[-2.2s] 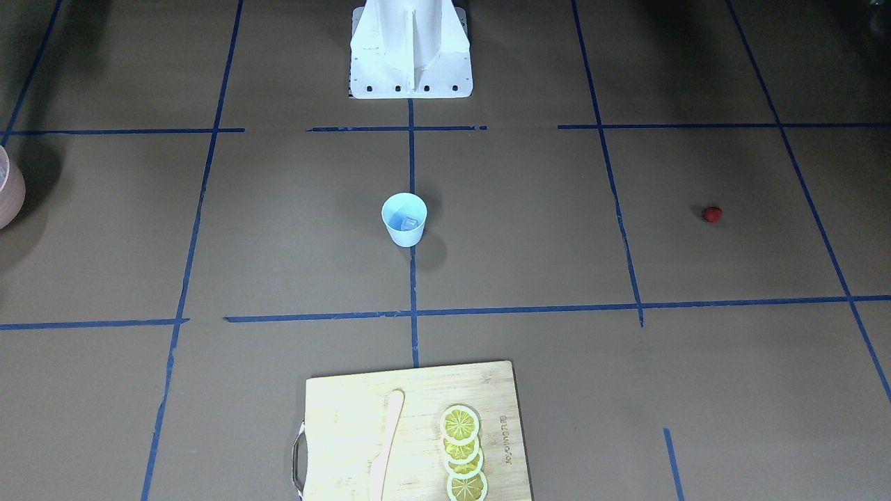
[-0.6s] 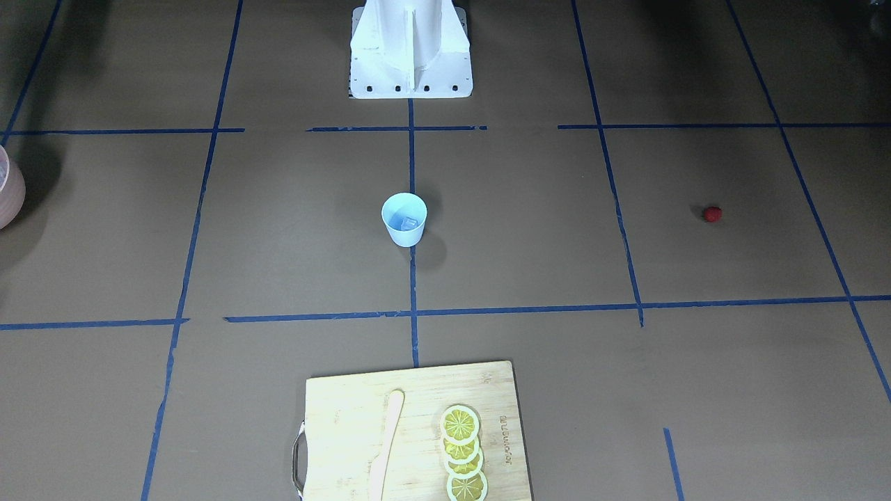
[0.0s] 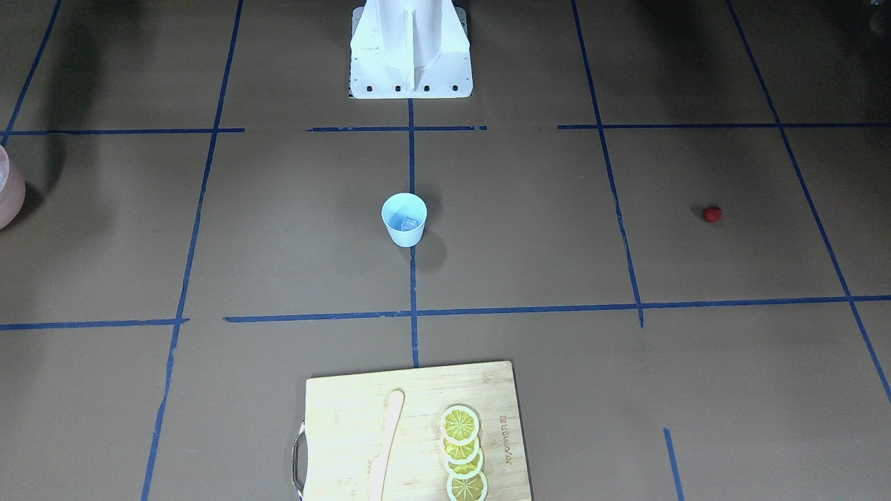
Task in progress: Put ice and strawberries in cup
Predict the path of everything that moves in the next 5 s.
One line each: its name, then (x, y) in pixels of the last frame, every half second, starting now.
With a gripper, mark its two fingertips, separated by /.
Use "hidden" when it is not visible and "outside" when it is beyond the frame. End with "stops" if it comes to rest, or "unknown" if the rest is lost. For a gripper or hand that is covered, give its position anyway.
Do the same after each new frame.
clear ice cube: hidden hidden (175, 196) hidden hidden hidden hidden hidden (408, 220) stops
robot's right gripper: outside outside (159, 193)/(143, 198) (310, 192)/(296, 196) (387, 202)/(374, 204) (414, 200)/(402, 202) (416, 201)/(404, 203) (414, 203)/(401, 205) (421, 201)/(394, 206) (427, 197)/(389, 203) (380, 202)/(322, 210)

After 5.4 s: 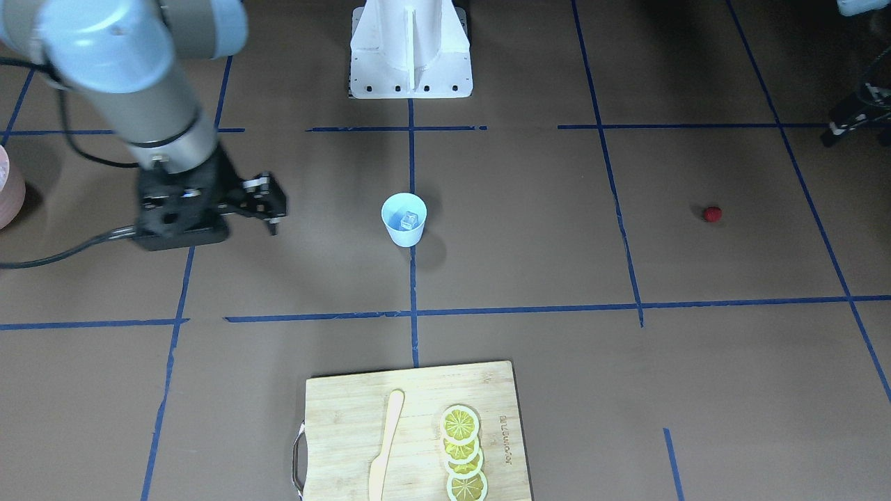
robot's left gripper: (885, 134)/(834, 134) (805, 151)/(758, 155) (752, 191)/(711, 196) (736, 204)/(696, 210) (736, 206)/(697, 211) (734, 207)/(698, 213) (731, 210)/(698, 215) (729, 211)/(700, 215) (720, 212)/(707, 214) (719, 197)/(706, 199) (680, 189)/(665, 192)
robot's right gripper: (281, 229)/(215, 239) (127, 251)/(51, 268) (48, 250)/outside (39, 250)/outside stops

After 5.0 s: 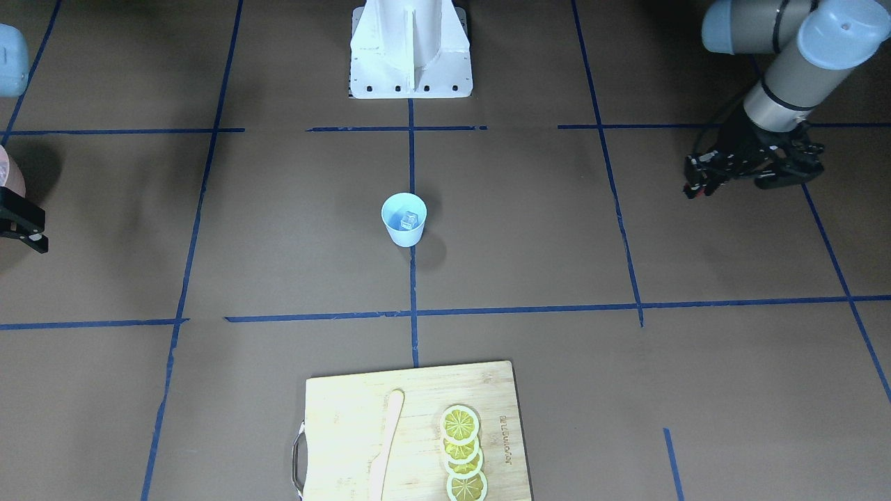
robot's left gripper: (683, 189)/(668, 192) (585, 187)/(569, 191) (483, 194)/(467, 198) (430, 212)/(414, 217) (420, 209)/(403, 213) (416, 204)/(400, 208) (431, 196)/(384, 207) (474, 206)/(421, 215) (619, 212)/(562, 217) (780, 210)/(719, 207) outside/(879, 187)
robot's right gripper: (38, 251)/outside (23, 253)/outside (15, 253)/outside (14, 253)/outside (14, 253)/outside (14, 253)/outside (14, 253)/outside outside outside outside outside

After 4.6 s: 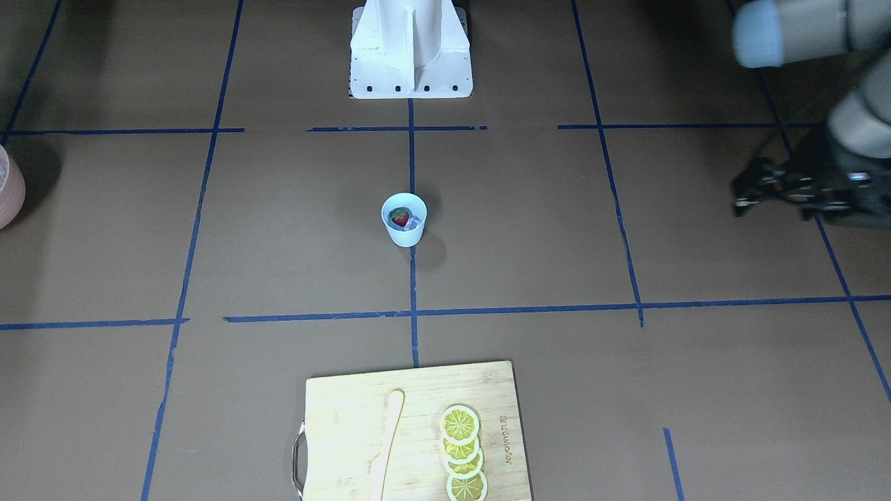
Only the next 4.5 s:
robot's left gripper: (805, 208)/(743, 205) outside outside outside outside stops

